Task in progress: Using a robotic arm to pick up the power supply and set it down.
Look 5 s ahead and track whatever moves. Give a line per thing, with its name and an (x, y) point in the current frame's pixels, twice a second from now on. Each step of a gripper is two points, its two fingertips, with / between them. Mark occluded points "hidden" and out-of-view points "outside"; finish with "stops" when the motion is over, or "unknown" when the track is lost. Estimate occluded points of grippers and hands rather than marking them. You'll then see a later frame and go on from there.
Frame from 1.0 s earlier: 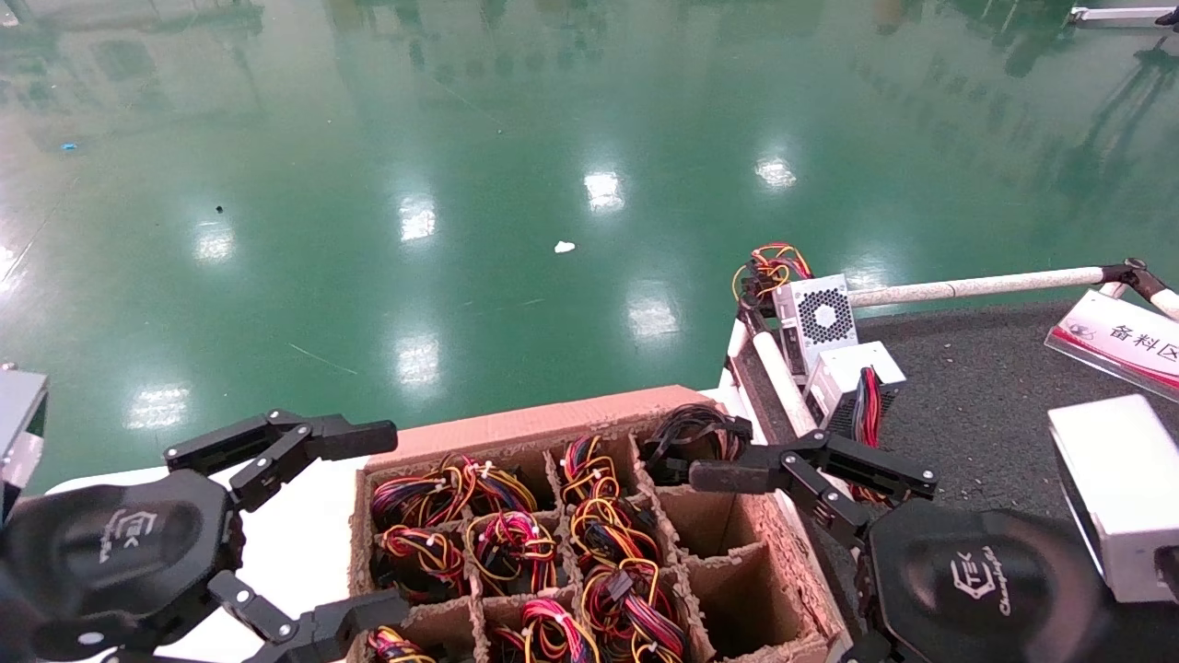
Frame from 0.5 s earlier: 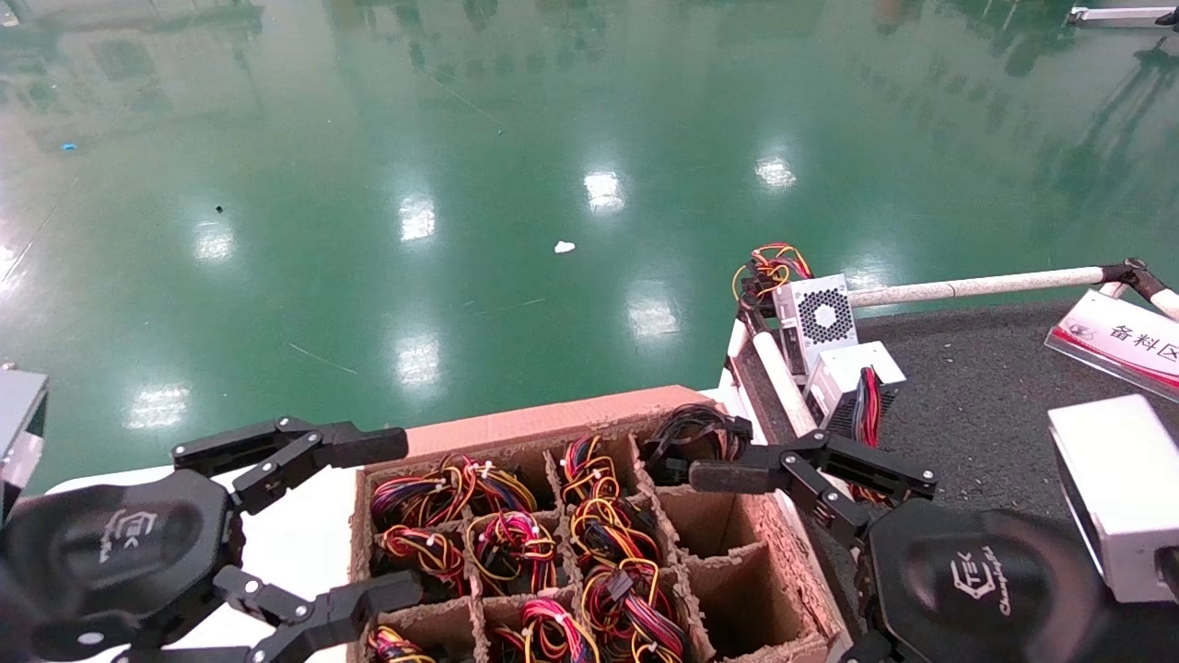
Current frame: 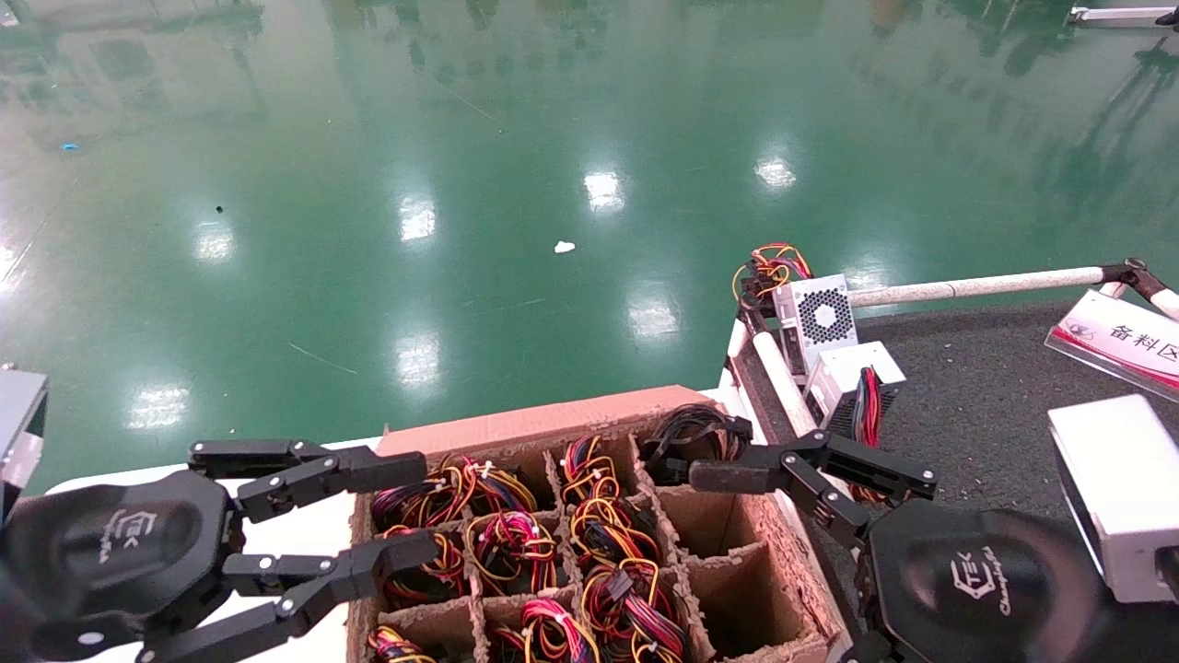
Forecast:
gray power supply with colorful cables: (632, 624) (632, 624) (632, 624) (630, 621) (660, 551) (759, 517) (858, 483) (958, 449) (928, 437) (919, 433) (916, 435)
left gripper: (424, 466)/(435, 545) (433, 492)/(437, 512) (400, 438)/(413, 595) (394, 435)/(405, 604) stops
right gripper: (691, 475)/(726, 661) (691, 475)/(726, 661) (663, 589)/(643, 650) (639, 602)/(632, 621) (674, 477)/(678, 497) (788, 435)/(787, 452) (901, 392)/(897, 408) (1015, 350)/(1006, 363) (959, 347)/(951, 358) stops

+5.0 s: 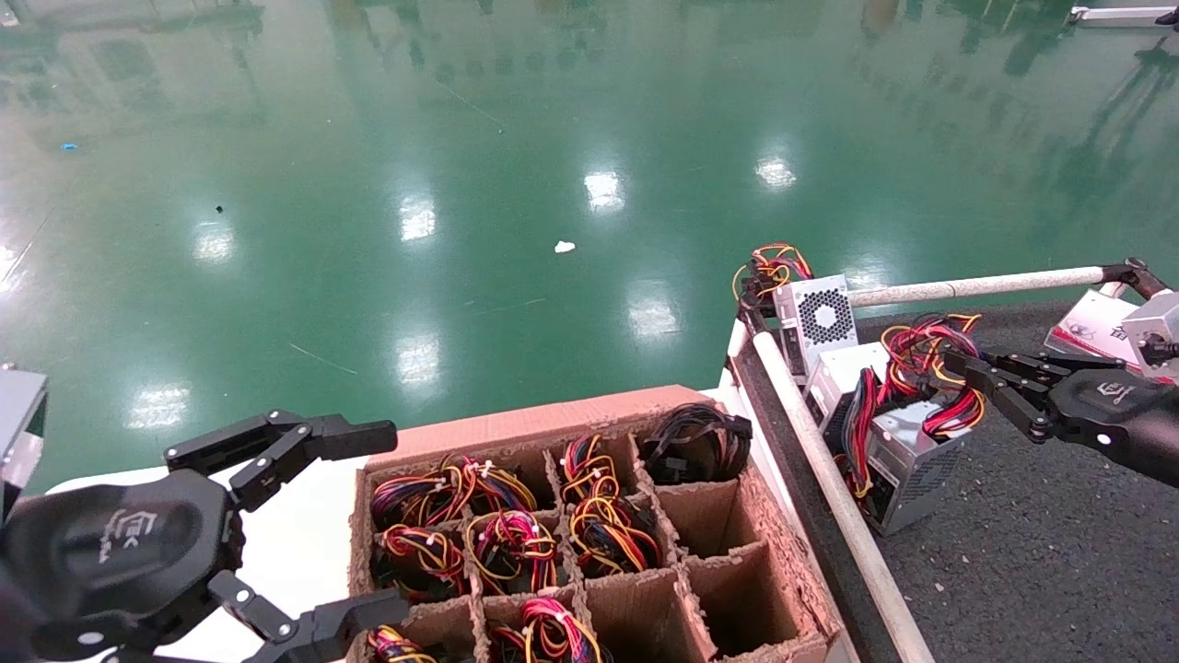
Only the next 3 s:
right gripper: (951, 352)/(943, 363) (973, 348)/(936, 370) (989, 287)/(927, 326) (923, 282)/(867, 344) (845, 305)/(799, 399) (752, 390)/(743, 538) (693, 470)/(726, 661)

